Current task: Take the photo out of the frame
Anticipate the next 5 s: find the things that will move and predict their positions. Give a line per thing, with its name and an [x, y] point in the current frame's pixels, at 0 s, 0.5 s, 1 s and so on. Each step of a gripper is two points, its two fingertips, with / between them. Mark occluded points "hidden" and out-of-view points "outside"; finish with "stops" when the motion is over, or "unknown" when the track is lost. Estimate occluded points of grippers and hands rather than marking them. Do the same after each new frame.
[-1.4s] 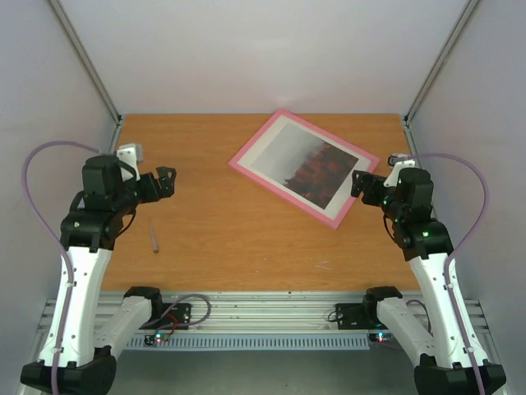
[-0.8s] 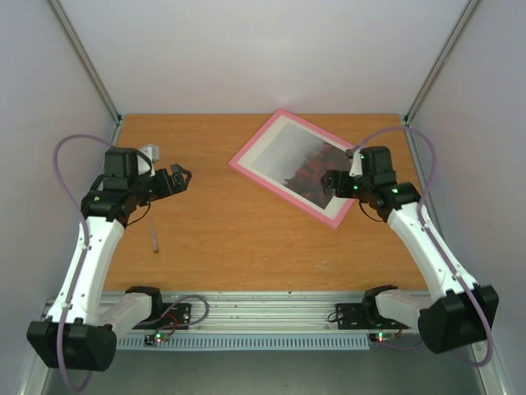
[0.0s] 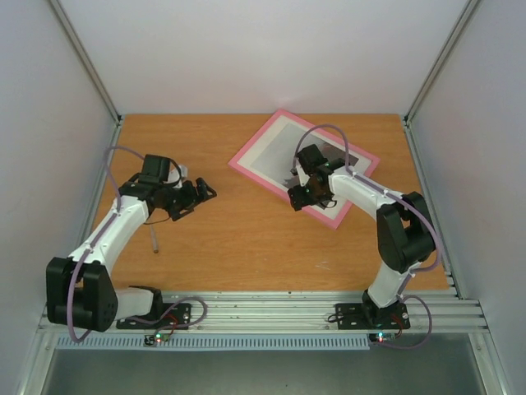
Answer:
pink picture frame: [304, 169] [304, 169] [304, 169] [304, 169] [304, 170] [302, 174] [302, 174] [300, 176] [289, 185] [275, 196] [274, 197]
robot's left gripper: [197, 208]/[218, 195] [204, 217]/[224, 203] [206, 220]/[226, 206] [206, 223]/[226, 209] [207, 222]/[227, 207] [207, 226]/[227, 211] [206, 228]/[225, 212] [207, 229]/[226, 214] [209, 228]/[228, 213] [204, 227]/[224, 212] [213, 230]/[236, 220]
robot's right gripper: [294, 209]/[309, 196] [293, 213]/[302, 203] [287, 217]/[294, 207] [295, 212]/[304, 198] [291, 214]/[298, 204] [255, 227]/[263, 215] [289, 219]/[302, 204] [282, 225]/[295, 211] [264, 233]/[276, 220] [228, 246]/[239, 231] [264, 243]/[277, 222]

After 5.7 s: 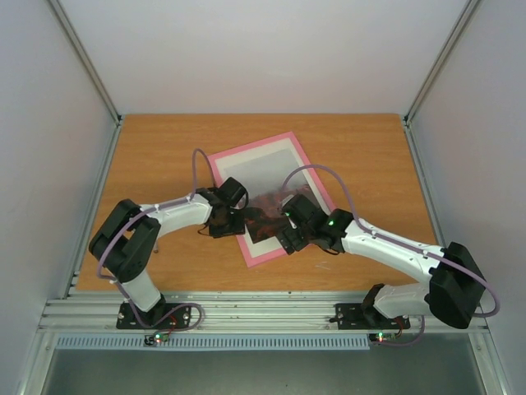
pink picture frame: [274, 197] [270, 202] [265, 197] [265, 197] [265, 196] [258, 186] [253, 169] [258, 155] [258, 155] [257, 155] [259, 165]
robot's left gripper: [231, 235]/[246, 233] [228, 232]/[234, 232] [216, 220]/[222, 220] [216, 220]/[221, 220] [215, 215]/[220, 215] [203, 204]/[208, 203] [178, 190]/[187, 185] [172, 190]/[186, 182] [174, 193]/[188, 184] [176, 200]/[191, 190] [179, 210]/[194, 198]
robot's right gripper: [286, 244]/[302, 217] [272, 252]/[281, 221] [264, 272]/[260, 242] [260, 257]/[258, 233] [258, 243]/[257, 234] [245, 232]/[244, 228] [240, 207]/[242, 202] [245, 192]/[249, 186] [250, 181]/[256, 176] [268, 181]/[275, 178] [282, 191]/[287, 189]

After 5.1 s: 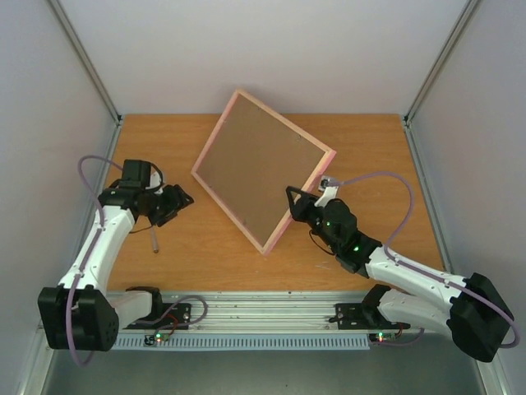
pink picture frame: [260, 168] [266, 174] [265, 181] [259, 191] [258, 197] [256, 203] [259, 203] [261, 203] [267, 203] [272, 201] [275, 201]
robot's left gripper: [180, 212]/[195, 201] [182, 217]/[197, 205] [178, 211]/[195, 199] [187, 217]/[203, 204] [197, 222]/[213, 209] [199, 231]/[215, 217] [204, 230]/[220, 216] [209, 221]/[226, 207] [214, 203]/[231, 191] [227, 188]/[245, 178] [186, 193]/[212, 182]
robot's right gripper: [287, 191]/[292, 190] [298, 193]/[302, 194] [303, 200]/[306, 202] [298, 211]/[304, 214] [298, 228]/[313, 234] [307, 203]/[332, 203] [305, 184]/[328, 180] [303, 193]/[324, 189] [307, 217]/[329, 217] [308, 228]/[332, 231] [311, 222]/[336, 219]

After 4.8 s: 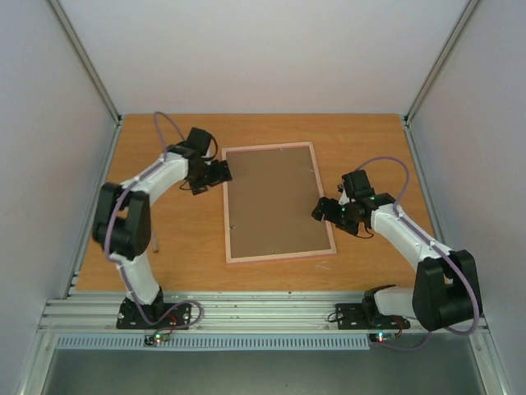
clear-handled screwdriver: [154, 236] [154, 236] [154, 236] [159, 235] [166, 234] [175, 232] [202, 216] [222, 210] [226, 209] [227, 208] [232, 210]
robot's left gripper: [211, 189]/[233, 179] [152, 215]/[180, 201] [142, 237]/[165, 222] [150, 237]/[164, 230] [160, 231]/[162, 229] [177, 227]/[179, 225] [203, 209]/[204, 207] [222, 208]/[223, 206] [230, 204]/[230, 202] stops
robot's right gripper: [311, 221]/[336, 220] [307, 226]/[332, 219] [303, 229]/[326, 219] [303, 229]/[326, 219] [304, 231]/[327, 220] [290, 235]/[311, 221] [264, 228]/[282, 213] [240, 220]/[255, 207] [231, 220]/[241, 210] [230, 216]/[236, 210] [232, 215]/[234, 213]

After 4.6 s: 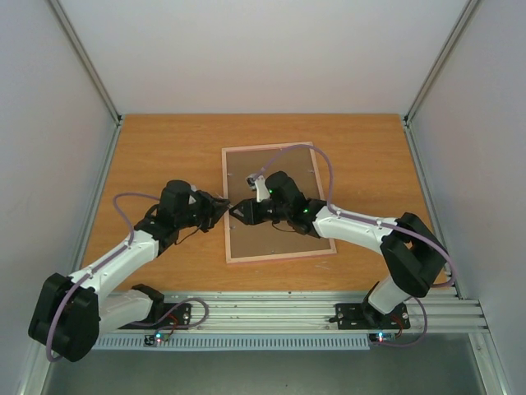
clear-handled screwdriver: [227, 208] [233, 210] [239, 213] [248, 217] [250, 224] [248, 227] [250, 230] [249, 228] [245, 221] stops
robot's left gripper: [231, 206]/[231, 204] [231, 206]/[231, 204] [219, 221]/[226, 209] [210, 237]/[225, 228] [219, 243]/[231, 237] [225, 240]/[231, 237] stops
robot's right gripper: [230, 216]/[236, 210] [232, 215]/[235, 213] [242, 219]/[244, 217] [249, 224]/[251, 221] [249, 231]/[251, 229] [248, 235]/[250, 232] [249, 237]/[251, 235] [252, 239]/[254, 237] [246, 228]/[248, 226] stops

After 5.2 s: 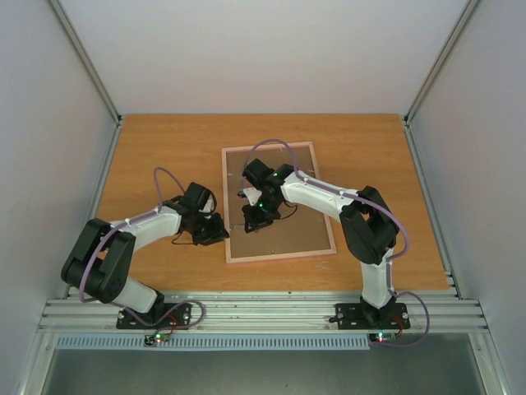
pink picture frame: [275, 201] [275, 201] [275, 201] [275, 201] [275, 201] [274, 205] [271, 217] [270, 225] stops
clear-handled screwdriver: [247, 225] [249, 227] [250, 229] [259, 221] [268, 213] [265, 209] [255, 201] [246, 198] [242, 202] stops
robot's left gripper: [226, 239]/[231, 237] [226, 239]/[231, 237] [226, 239]/[231, 237] [219, 232]/[230, 228] [221, 205]/[235, 203] [227, 208]/[230, 208] [222, 226]/[225, 225] [222, 229]/[225, 229] stops
robot's right gripper: [247, 233]/[249, 231] [247, 235]/[249, 233] [252, 236]/[254, 234] [255, 232]/[257, 230] [266, 218]/[268, 216] [267, 215]/[269, 214] [254, 203]/[256, 201] [243, 203]/[245, 201] [240, 208]/[242, 206] stops

